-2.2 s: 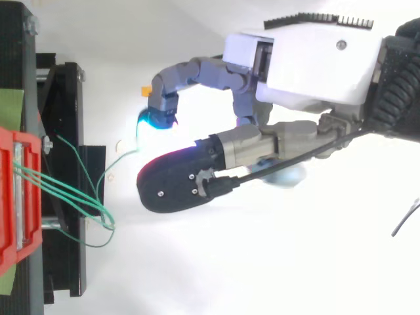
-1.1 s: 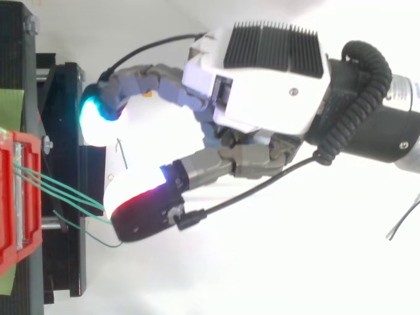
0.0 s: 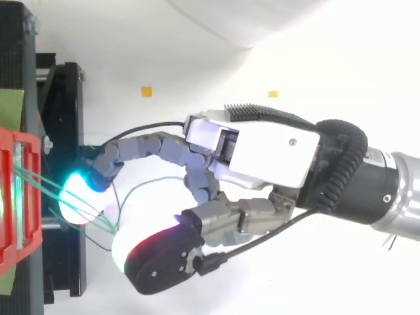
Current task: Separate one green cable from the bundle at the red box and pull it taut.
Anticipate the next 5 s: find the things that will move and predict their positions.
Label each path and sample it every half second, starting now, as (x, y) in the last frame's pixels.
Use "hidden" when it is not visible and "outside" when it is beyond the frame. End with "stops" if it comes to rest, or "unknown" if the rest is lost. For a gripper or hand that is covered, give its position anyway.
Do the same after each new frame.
green cable: (114, 214) (112, 226) (102, 224) (99, 224) (100, 216) (97, 219) (96, 237) (97, 271) (106, 275) (122, 278) (124, 279)
green cable: (85, 222) (82, 234) (78, 230) (79, 233) (85, 228) (86, 227) (80, 239) (73, 264) (80, 269) (90, 272) (94, 272)
green cable: (93, 205) (91, 219) (78, 214) (80, 212) (80, 206) (82, 207) (87, 224) (104, 261) (112, 269) (128, 285) (127, 290)
robot's hand: (201, 240) (202, 247) (212, 247) (210, 235) (206, 227) (194, 247) (194, 265) (201, 286) (205, 294) (212, 302) (219, 289)

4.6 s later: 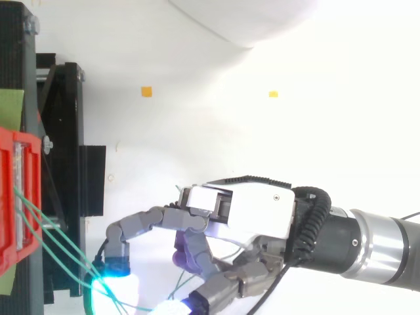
green cable: (125, 279) (123, 279) (127, 279) (142, 275) (146, 266) (144, 243) (147, 227) (156, 229) stops
green cable: (92, 273) (94, 272) (100, 270) (119, 269) (123, 260) (122, 238) (127, 226) (131, 229) (133, 229) stops
green cable: (131, 289) (126, 290) (130, 289) (143, 282) (146, 272) (145, 250) (150, 234) (130, 267) (110, 268) (86, 247) (90, 245)
robot's hand: (215, 299) (219, 289) (224, 288) (255, 287) (265, 276) (268, 253) (274, 231) (289, 227) (286, 218) (287, 219) (289, 220)

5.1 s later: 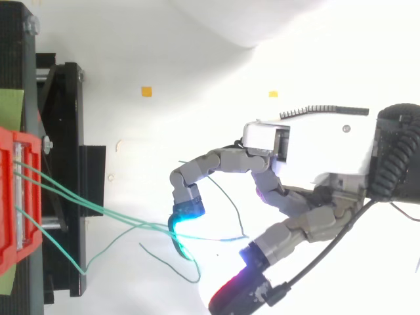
green cable: (156, 228) (155, 227) (161, 231) (168, 235) (175, 233) (182, 230) (182, 217) (182, 211) (195, 207) (202, 203) (197, 199)
green cable: (135, 227) (133, 230) (128, 231) (124, 233) (112, 236) (98, 239) (90, 234) (84, 230) (81, 236) (79, 240) (81, 234)
green cable: (93, 248) (83, 227) (85, 232) (87, 238) (86, 238) (83, 236) (83, 235) (81, 235) (81, 236) (82, 235) (87, 228)
robot's hand: (290, 221) (286, 214) (286, 214) (291, 216) (315, 211) (330, 203) (336, 194) (335, 187) (362, 183) (390, 167) (386, 166)

